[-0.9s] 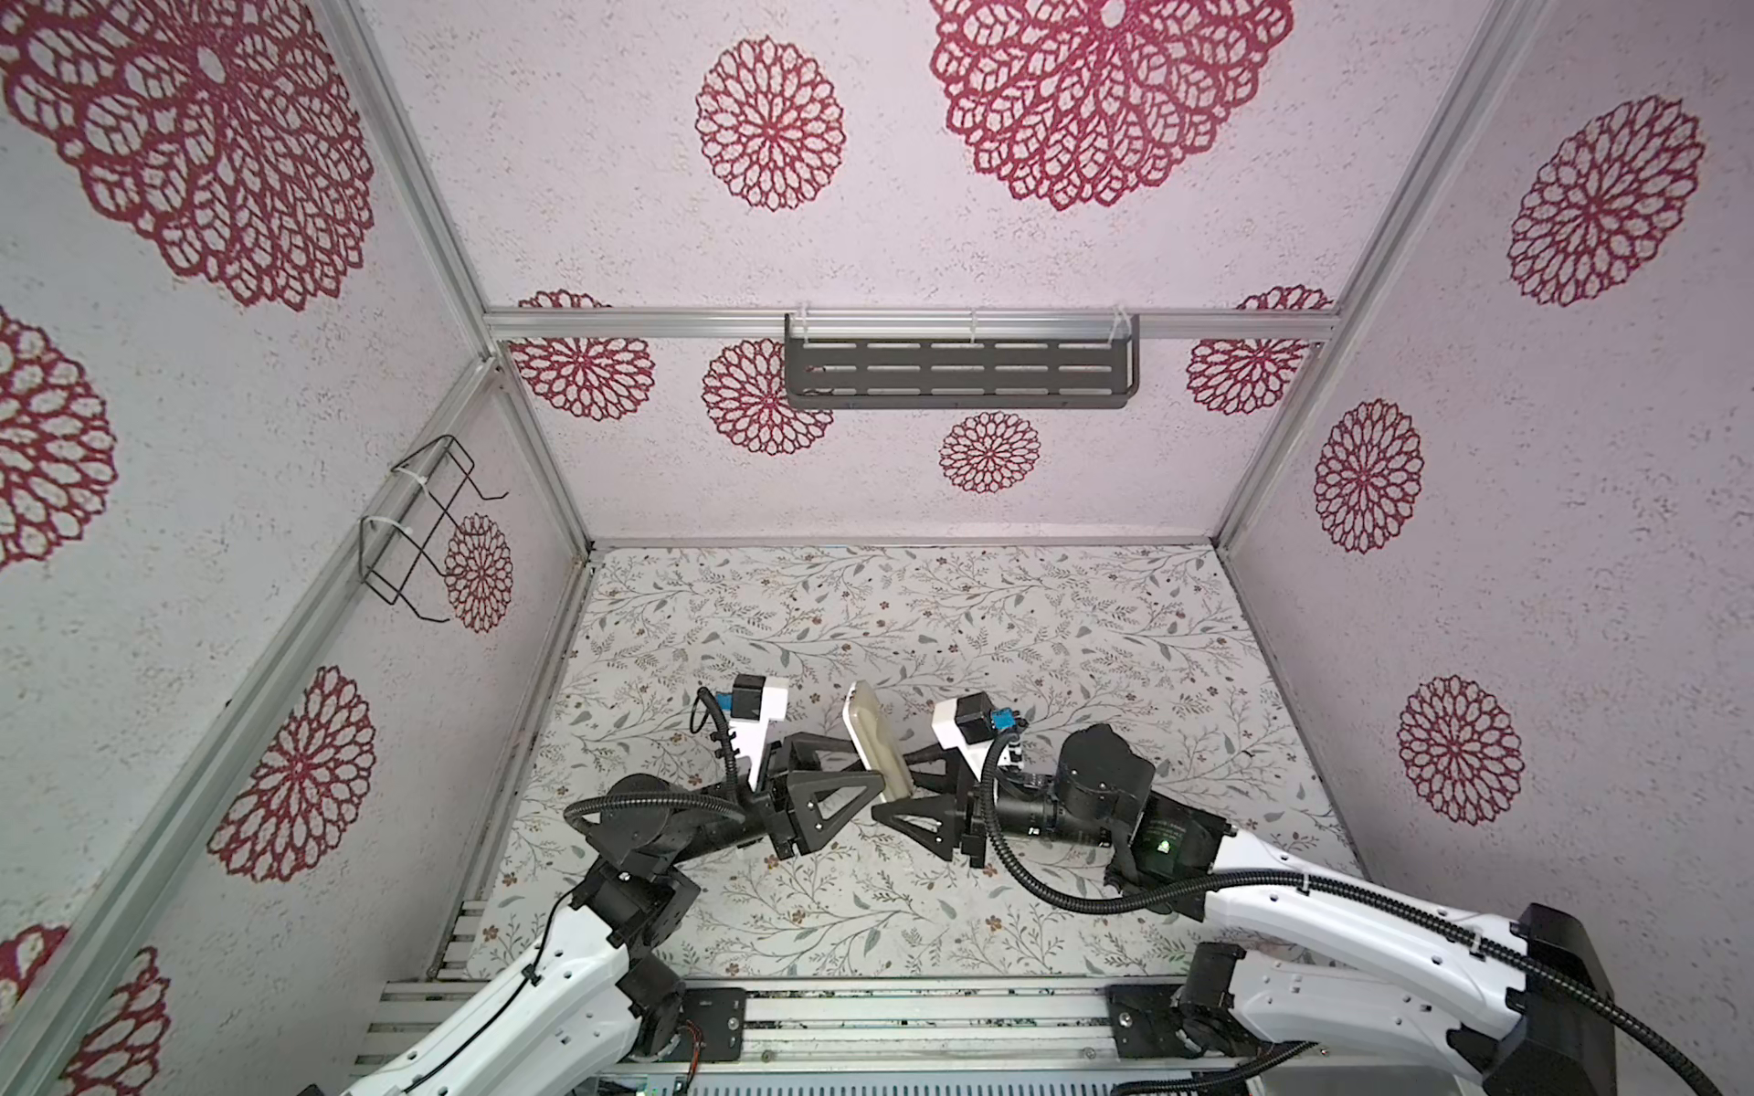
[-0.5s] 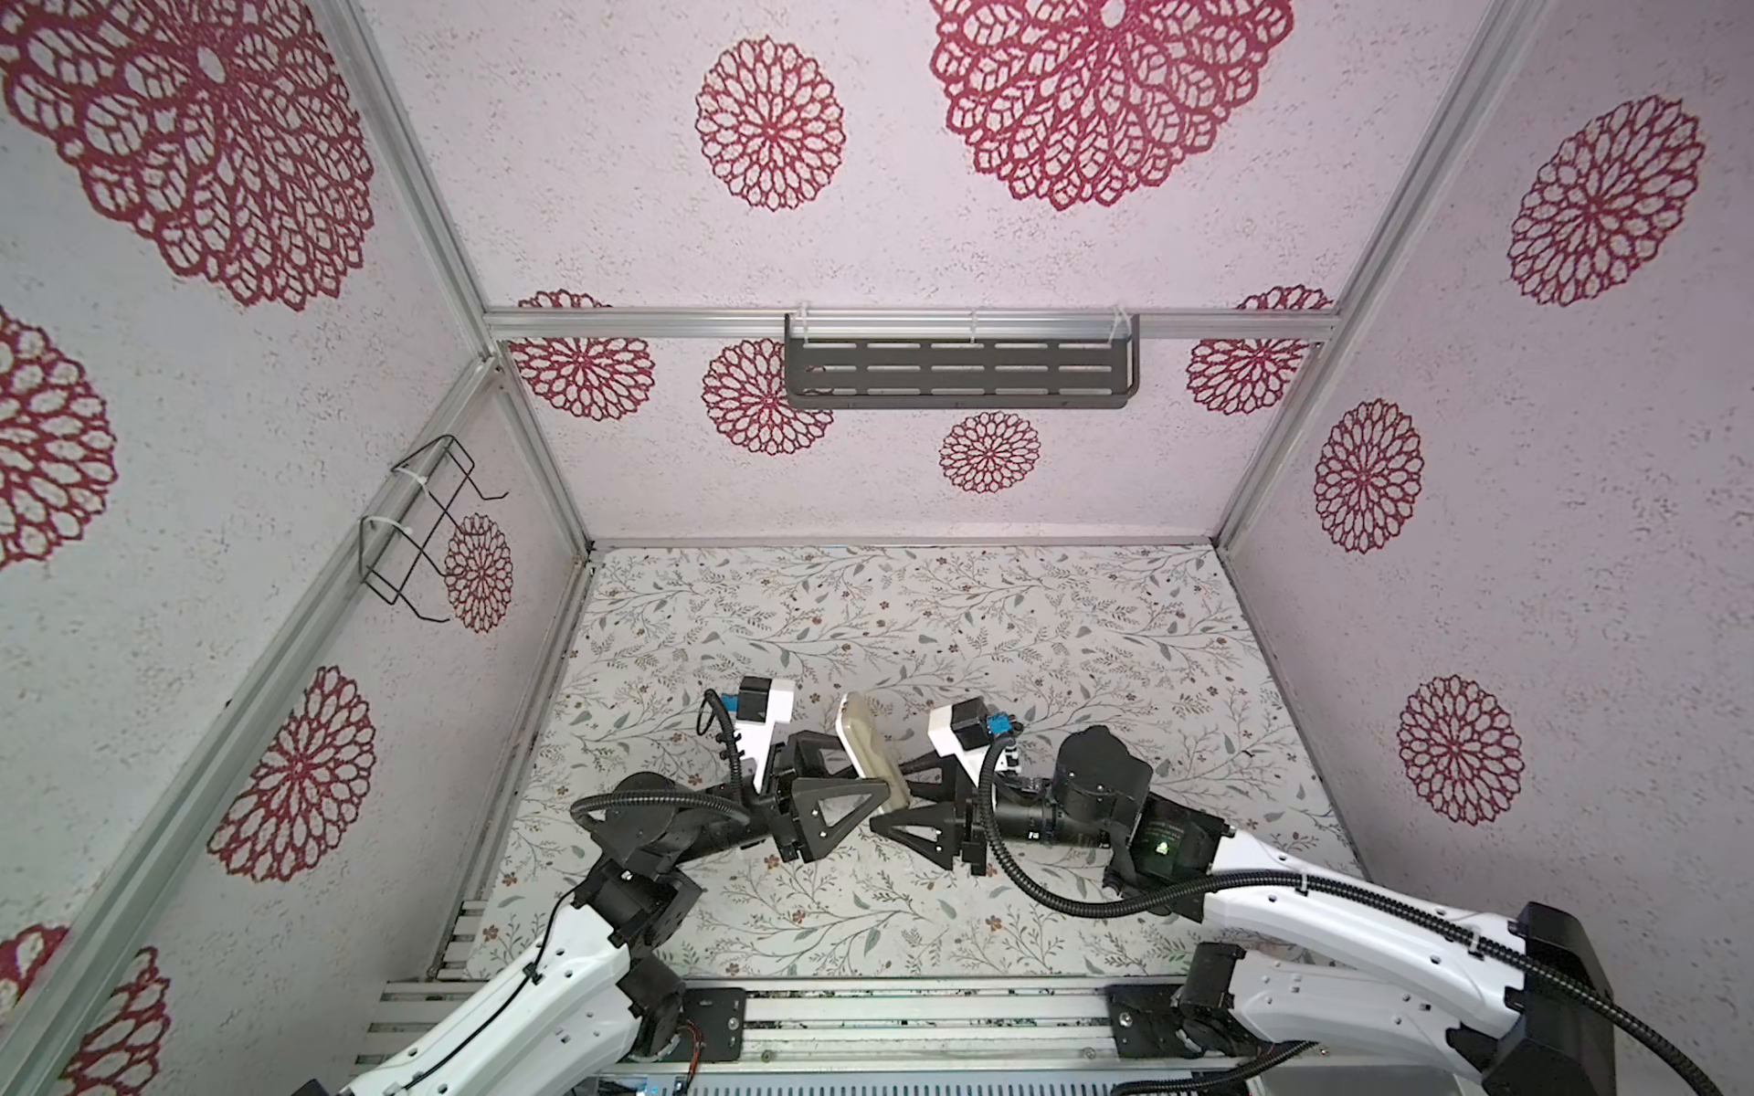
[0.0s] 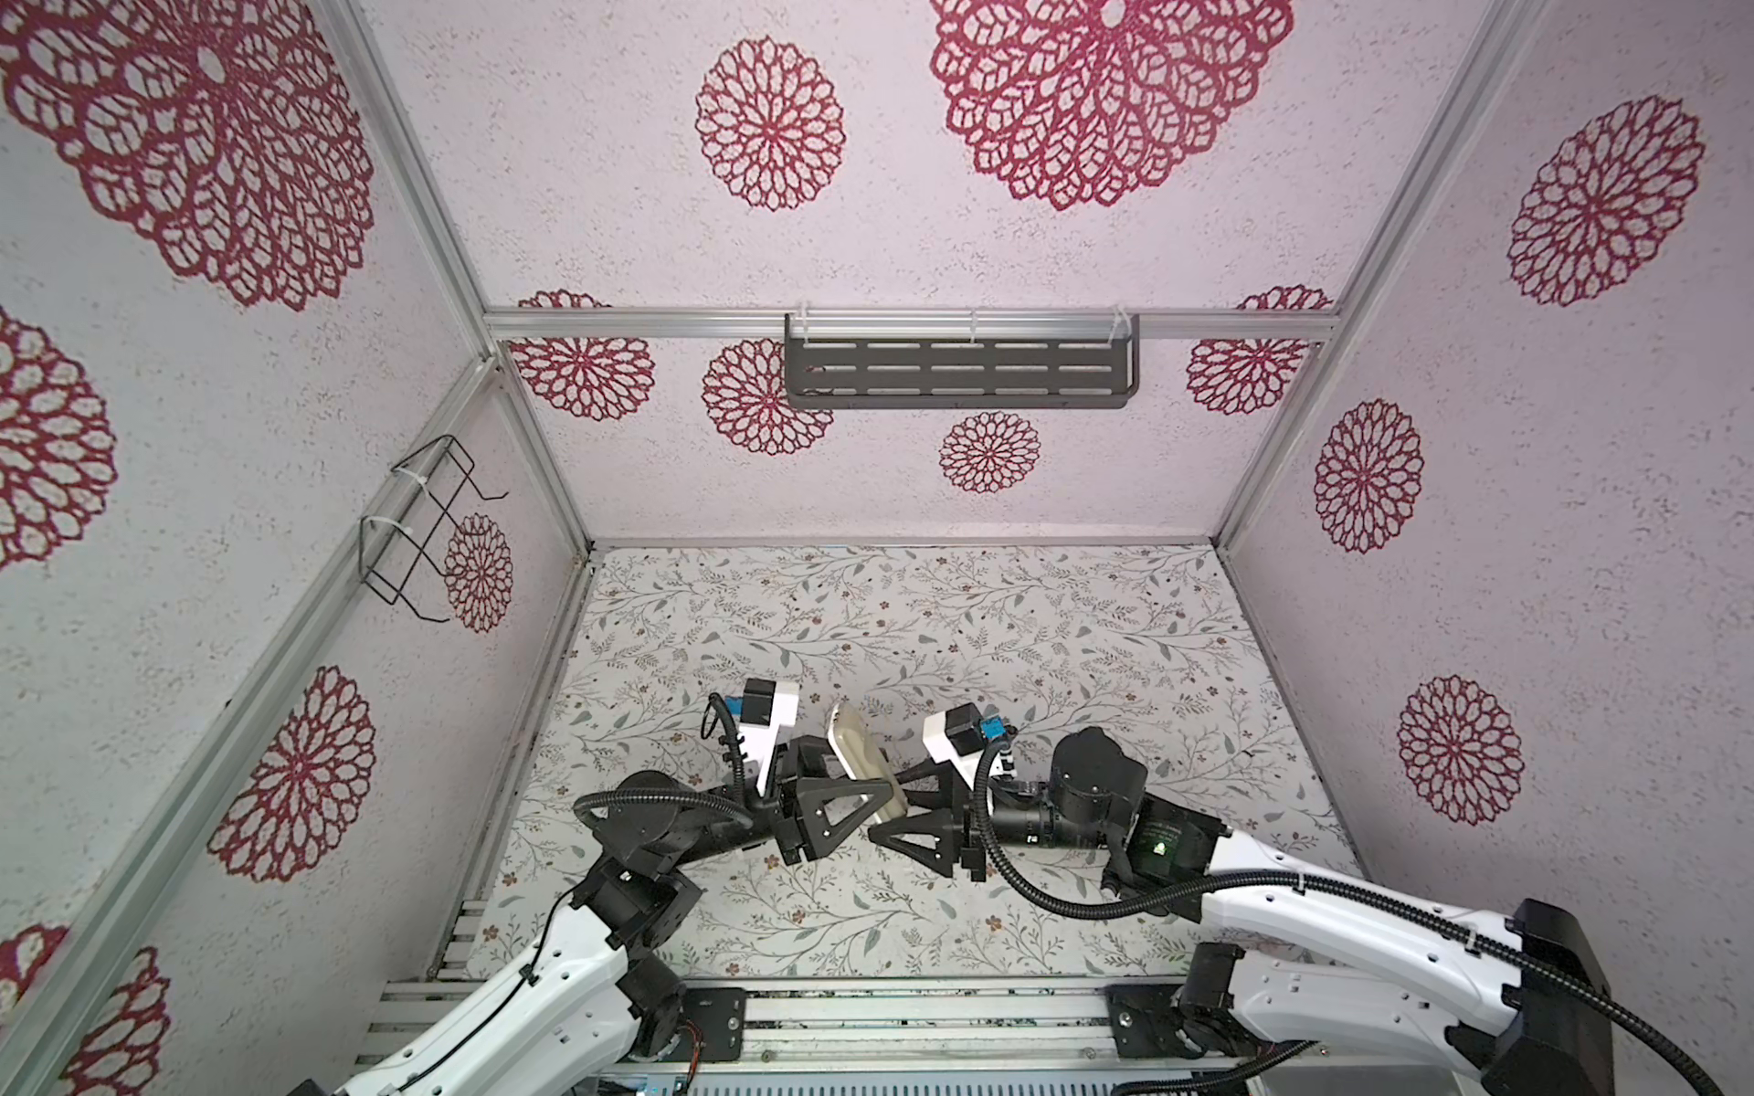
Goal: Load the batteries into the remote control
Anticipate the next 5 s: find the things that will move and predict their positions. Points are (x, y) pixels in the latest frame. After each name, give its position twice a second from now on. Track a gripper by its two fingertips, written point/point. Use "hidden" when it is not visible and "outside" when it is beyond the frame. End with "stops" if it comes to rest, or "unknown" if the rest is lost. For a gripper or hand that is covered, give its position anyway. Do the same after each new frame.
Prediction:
white remote control: (866, 764) (863, 759) (863, 759) (845, 747) (794, 748) (766, 766) (771, 788) (782, 812) (790, 819) stops
robot's left gripper: (884, 754)/(890, 785) (884, 753)/(889, 782) (880, 749)/(889, 773) (864, 743)/(881, 758) (795, 741)/(827, 744) (747, 771)/(786, 768) (753, 797)/(791, 793) (765, 815)/(802, 811) (775, 825)/(811, 821) stops
robot's right gripper: (869, 834)/(874, 794) (866, 829)/(872, 791) (863, 841)/(872, 785) (865, 835)/(883, 776) (885, 807)/(920, 758) (900, 793)/(942, 750) (910, 799)/(955, 759) stops

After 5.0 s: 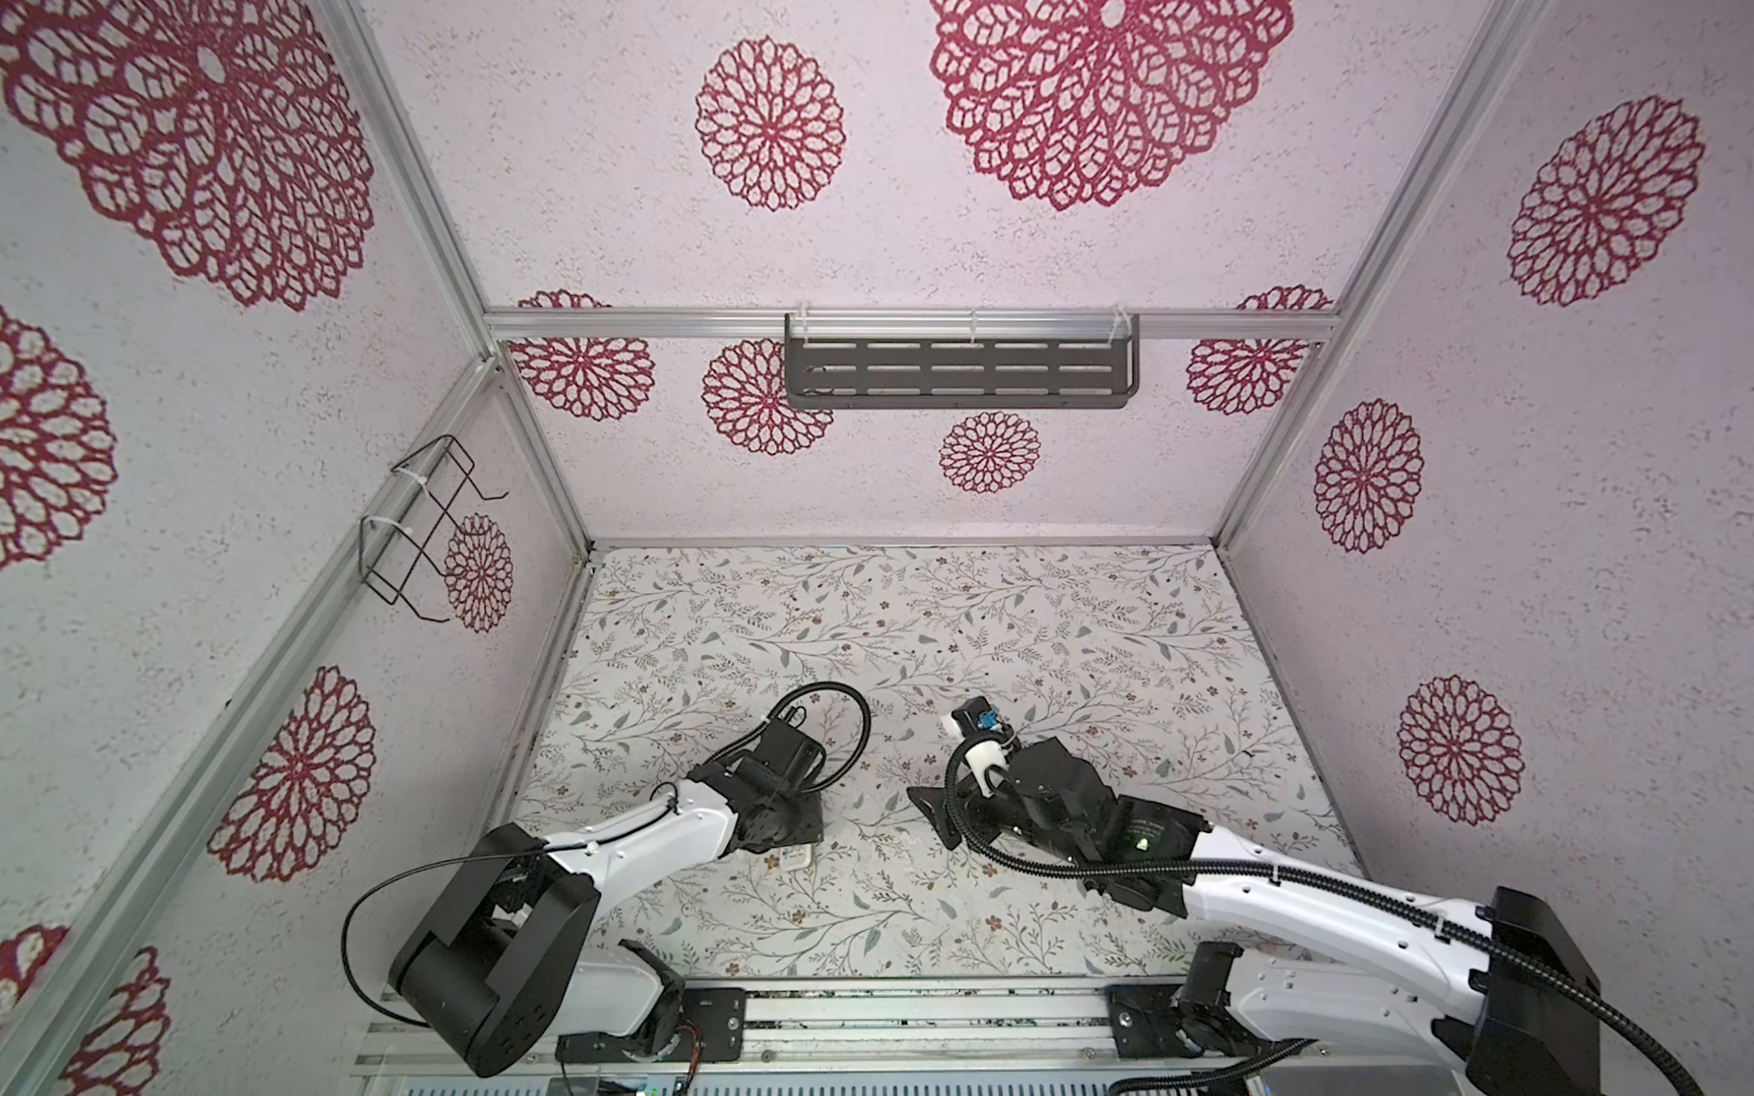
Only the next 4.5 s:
robot's left gripper: (783, 826)/(818, 821) (784, 824)/(819, 819) (773, 825)/(830, 815) (764, 806)/(831, 794) (708, 732)/(777, 708) (602, 734)/(670, 694) (586, 710)/(654, 673) (604, 704)/(673, 683) (577, 686)/(646, 658) (581, 686)/(649, 660)
robot's right gripper: (911, 791)/(957, 755) (923, 789)/(970, 754) (960, 772)/(1012, 743) (1015, 760)/(1087, 734) (1124, 744)/(1205, 753) (1161, 724)/(1241, 742) (1151, 720)/(1228, 734) (1139, 709)/(1213, 721) (1149, 688)/(1221, 704) (1149, 693)/(1220, 710)

